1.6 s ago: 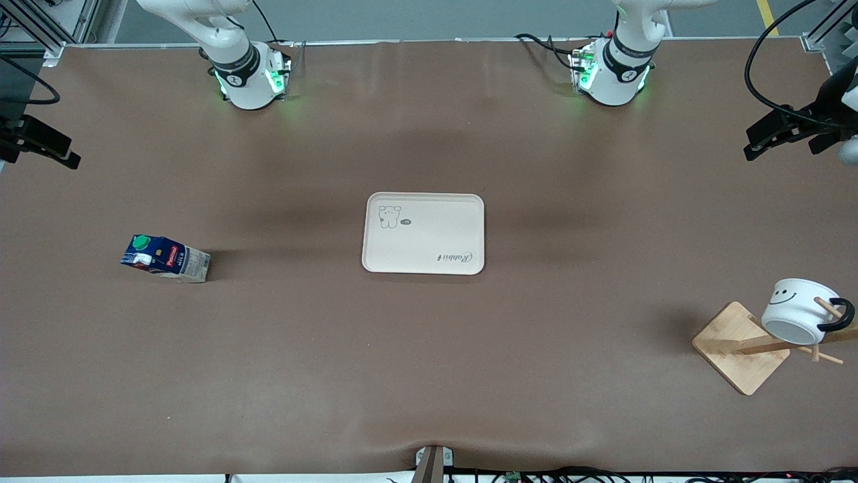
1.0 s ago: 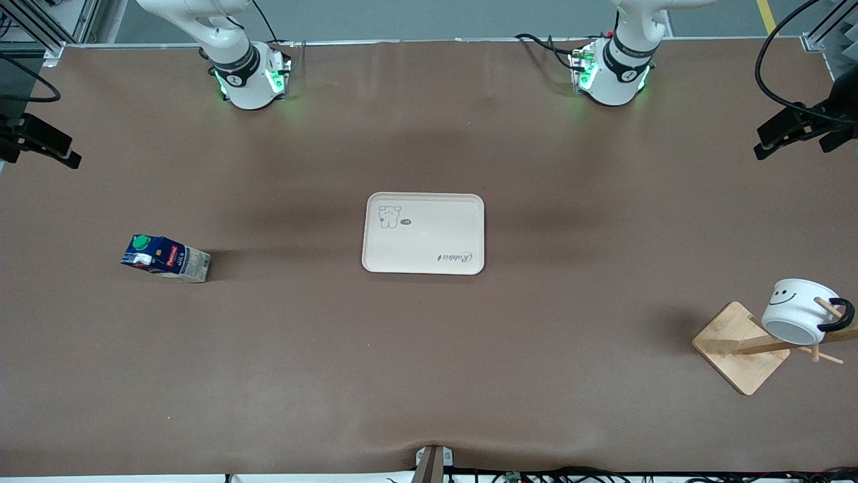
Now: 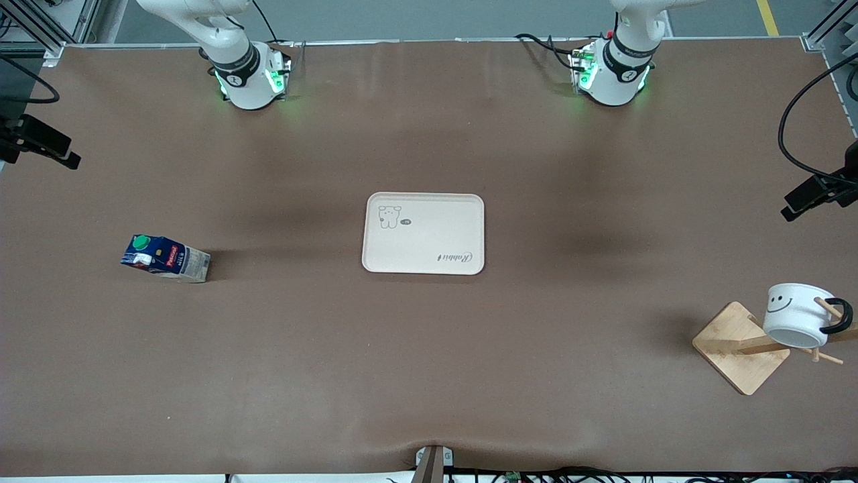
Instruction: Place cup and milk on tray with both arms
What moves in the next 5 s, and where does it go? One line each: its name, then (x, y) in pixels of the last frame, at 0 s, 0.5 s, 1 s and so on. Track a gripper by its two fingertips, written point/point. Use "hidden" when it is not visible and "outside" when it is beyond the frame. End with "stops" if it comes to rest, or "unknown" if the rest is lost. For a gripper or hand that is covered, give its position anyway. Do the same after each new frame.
robot's left gripper: (788, 217)/(837, 204) (791, 230)/(836, 216) (781, 248)/(823, 234) (780, 264)/(819, 251) (778, 281)/(815, 269) (771, 295)/(801, 287) (757, 305)/(785, 299) (762, 307)/(783, 304) (772, 309)/(781, 308) (771, 309)/(775, 308) (758, 294)/(762, 293)
robot's right gripper: (19, 158)/(76, 164) (25, 165)/(80, 170) (24, 165)/(80, 170) (25, 165)/(80, 171) (29, 169)/(84, 175) (36, 175)/(90, 181) (37, 179)/(91, 185) (51, 192)/(103, 198) stops

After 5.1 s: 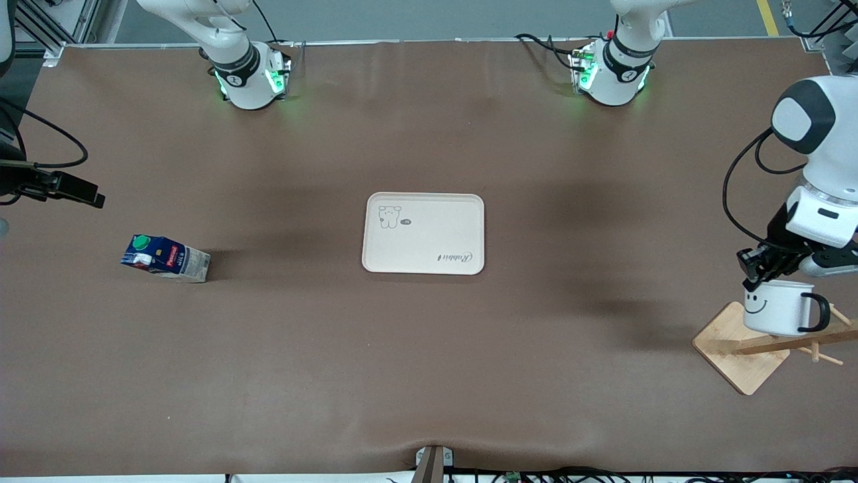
white smiley mug: (782, 309) (694, 284) (604, 257) (518, 232) (466, 225) (463, 219) (463, 212) stops
blue milk carton: (166, 258) (166, 258) (166, 258) (166, 258) (166, 258) (166, 258) (166, 258) (160, 254) (179, 254) (228, 247) (320, 230)
robot's left gripper: (749, 289)/(753, 288) (679, 267)/(683, 266) (578, 237)/(582, 235) (487, 211)/(490, 210) (440, 213)/(443, 212) (434, 213)/(437, 211) (440, 211)/(443, 209) (442, 215)/(448, 210) (438, 233)/(463, 211) (502, 270)/(531, 242) (599, 295)/(631, 269)
robot's right gripper: (48, 195)/(100, 202) (49, 197)/(100, 204) (58, 226)/(104, 235) (83, 234)/(126, 243) (103, 246)/(142, 255) (116, 249)/(154, 258) (130, 251)/(165, 258) (127, 248)/(154, 253) (114, 249)/(141, 252) (199, 245)/(226, 249) (297, 218)/(323, 222)

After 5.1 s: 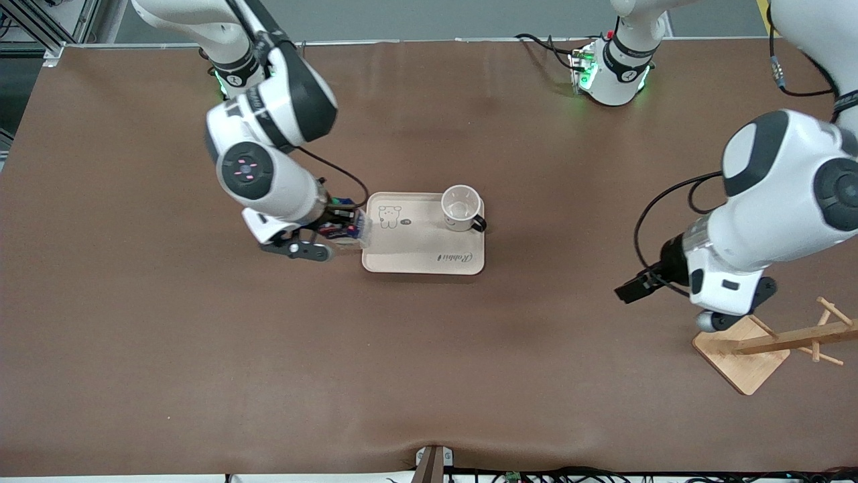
blue milk carton: (343, 225) (368, 224) (383, 223) stops
robot's left gripper: (618, 294)/(653, 270) (696, 262)/(741, 245) (741, 238)/(795, 225) (765, 205)/(827, 192) (753, 174)/(813, 162) stops
robot's right gripper: (319, 217)/(345, 221) (354, 215)/(378, 218) (368, 216)/(391, 220) (362, 215)/(395, 221) (339, 199)/(381, 207) (259, 215)/(302, 231) (97, 234)/(145, 243) (48, 214)/(97, 217) (49, 202)/(106, 204) (15, 182)/(70, 185) (2, 180)/(62, 183)

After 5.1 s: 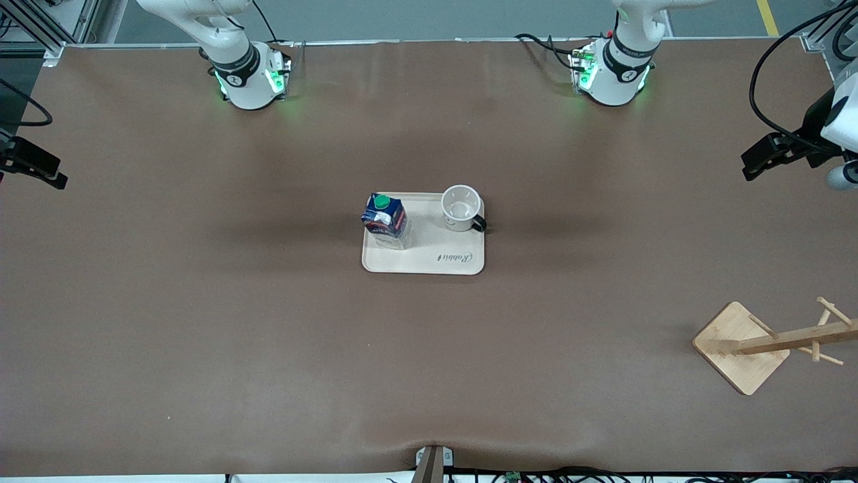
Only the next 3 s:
robot's left gripper: (748, 176)/(807, 164) (748, 176)/(807, 164) (748, 175)/(806, 163) (748, 175)/(806, 163) (747, 175)/(805, 163) (734, 172)/(791, 162) (711, 164)/(766, 158)

